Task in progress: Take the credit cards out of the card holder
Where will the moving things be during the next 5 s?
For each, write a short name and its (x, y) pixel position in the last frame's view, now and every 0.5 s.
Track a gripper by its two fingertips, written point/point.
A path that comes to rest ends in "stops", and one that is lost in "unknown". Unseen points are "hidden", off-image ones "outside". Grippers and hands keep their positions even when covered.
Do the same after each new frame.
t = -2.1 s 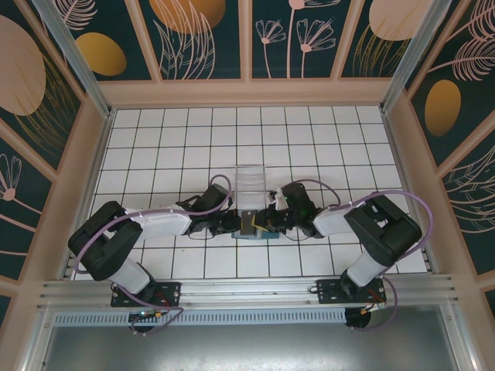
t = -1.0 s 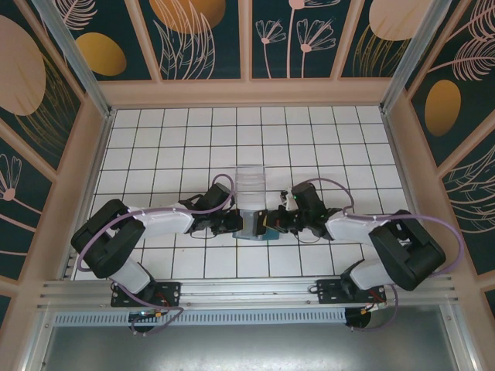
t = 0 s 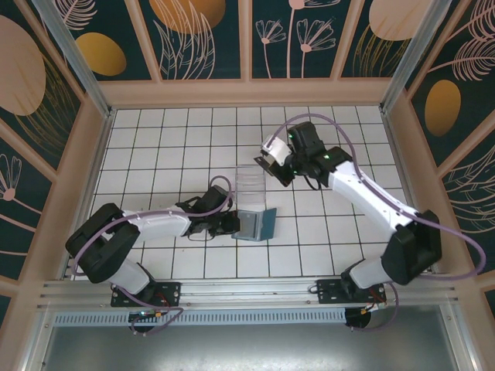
black credit card: (265, 165) (255, 167) (251, 168) (251, 170) (251, 171) (251, 170) (251, 170) hidden hidden (251, 170) (251, 170)
robot's left gripper: (237, 227)/(238, 227) (238, 227)/(238, 228) (238, 227)/(239, 227) (238, 227)/(239, 228) (238, 227)/(239, 227) (238, 227)/(239, 227) (236, 227)/(236, 228) (232, 228)/(232, 228) (225, 229)/(229, 230) (221, 231)/(225, 231) (221, 232)/(223, 232)
robot's right gripper: (268, 167)/(268, 167) (259, 168)/(259, 168) (251, 164)/(251, 163) (252, 170)/(252, 169) (250, 171)/(249, 163) (251, 159)/(251, 150) (244, 149)/(248, 145) (239, 200)/(244, 199) (234, 213)/(243, 212) (230, 222)/(243, 218) (233, 223)/(243, 219)

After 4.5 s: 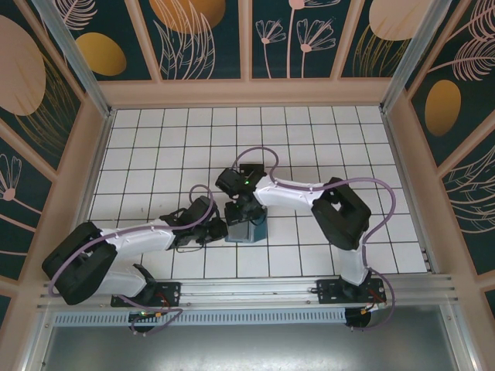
robot's left gripper: (221, 230)/(225, 231) (221, 232)/(223, 232) (221, 232)/(223, 232) (229, 225)/(231, 226) (227, 218)/(230, 219) (221, 220)/(224, 221) (233, 218)/(235, 218) (230, 226)/(231, 226) (234, 227)/(236, 227) (252, 228)/(254, 229) (246, 217)/(250, 219)
robot's right gripper: (230, 222)/(243, 218) (232, 223)/(243, 219) (239, 221)/(242, 221) (240, 219)/(242, 219) (241, 219)/(243, 219) (240, 219)/(242, 219) (238, 219)/(240, 219) (237, 221)/(239, 221) (236, 215)/(243, 214) (249, 195)/(258, 194) (247, 196)/(255, 196)

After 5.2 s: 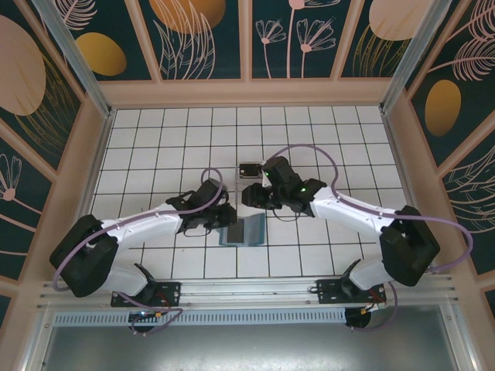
robot's left gripper: (230, 218)/(234, 219) (225, 227)/(228, 228) (227, 227)/(230, 228) stops
robot's right gripper: (241, 200)/(248, 200) (237, 215)/(241, 216) (241, 225)/(244, 225) (242, 226)/(245, 226) (243, 225)/(246, 225) (244, 229)/(247, 230) stops

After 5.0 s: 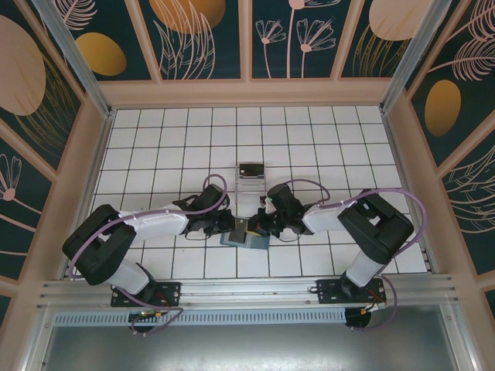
black credit card: (239, 231) (242, 231) (246, 217) (251, 199) (253, 186) (252, 180) (251, 174) (251, 172) (251, 171) (251, 171) hidden
robot's right gripper: (244, 230)/(245, 231) (248, 230)/(248, 230) (255, 230)/(255, 230) (260, 204)/(260, 204) (254, 190)/(255, 190) (254, 175)/(254, 174) (250, 167)/(250, 167) (250, 168)/(250, 168) (249, 168)/(248, 164) (248, 172)/(248, 160) (249, 177)/(248, 153)

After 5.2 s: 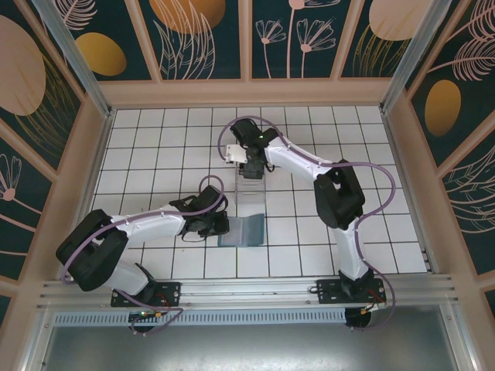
robot's left gripper: (223, 227)/(225, 228) (223, 227)/(225, 228) (220, 226)/(222, 226) (216, 225)/(217, 226) (213, 233)/(214, 234) (213, 234)/(214, 234) (213, 234)/(215, 234) (216, 231)/(217, 231) (222, 232)/(223, 232) (224, 230)/(226, 230) (229, 225)/(231, 226)
robot's right gripper: (251, 171)/(251, 147) (251, 160)/(253, 136) (238, 144)/(251, 123) (226, 175)/(240, 170) (226, 215)/(241, 212) (224, 230)/(241, 225) (229, 229)/(241, 225) (230, 228)/(237, 226) (231, 229)/(237, 229) (229, 226)/(241, 225) (244, 209)/(256, 210)

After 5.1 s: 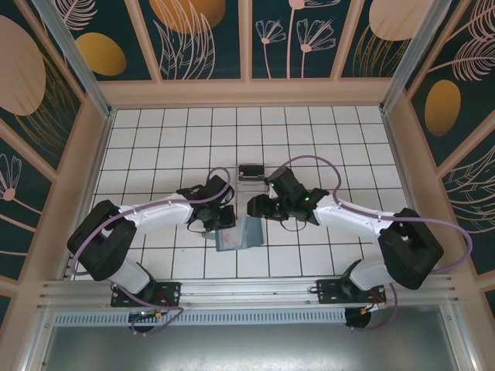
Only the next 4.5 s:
robot's left gripper: (230, 224)/(232, 224) (247, 224)/(249, 225) (244, 221)/(247, 222) (224, 233)/(226, 234) (221, 231)/(223, 232) (219, 230)/(221, 231) (221, 229)/(223, 230) stops
robot's right gripper: (247, 211)/(259, 212) (253, 207)/(264, 208) (250, 207)/(260, 208) (235, 222)/(241, 222) (232, 230)/(236, 230) (233, 231)/(237, 231) (235, 231)/(239, 231) stops

